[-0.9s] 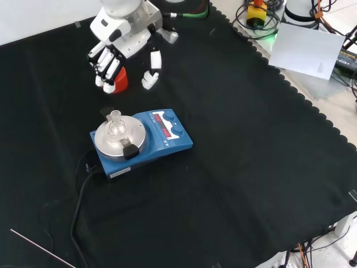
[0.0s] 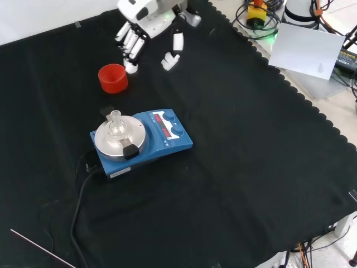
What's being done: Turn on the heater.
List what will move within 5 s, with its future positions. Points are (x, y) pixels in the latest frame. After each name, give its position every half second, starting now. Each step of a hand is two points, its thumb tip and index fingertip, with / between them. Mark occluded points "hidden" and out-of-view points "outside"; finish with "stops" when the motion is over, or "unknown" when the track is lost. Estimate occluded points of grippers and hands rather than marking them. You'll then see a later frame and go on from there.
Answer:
white five-fingered robot hand: (166, 66)/(132, 70) (188, 66)/(158, 74) (194, 71)/(165, 82) (197, 75)/(171, 87) (197, 72)/(173, 89) (196, 68)/(174, 92) (202, 76)/(182, 102) (206, 83)/(188, 111) (204, 88)/(186, 116) (198, 91)/(180, 118) (194, 92)/(177, 120)

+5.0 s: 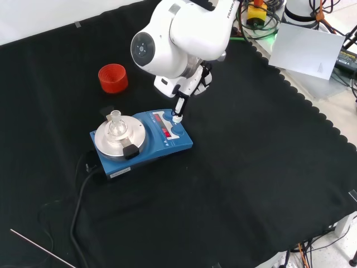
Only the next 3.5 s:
robot's hand: (193, 83) (191, 85) (192, 85) (192, 86) (191, 87) (191, 88) (190, 90) (190, 87)

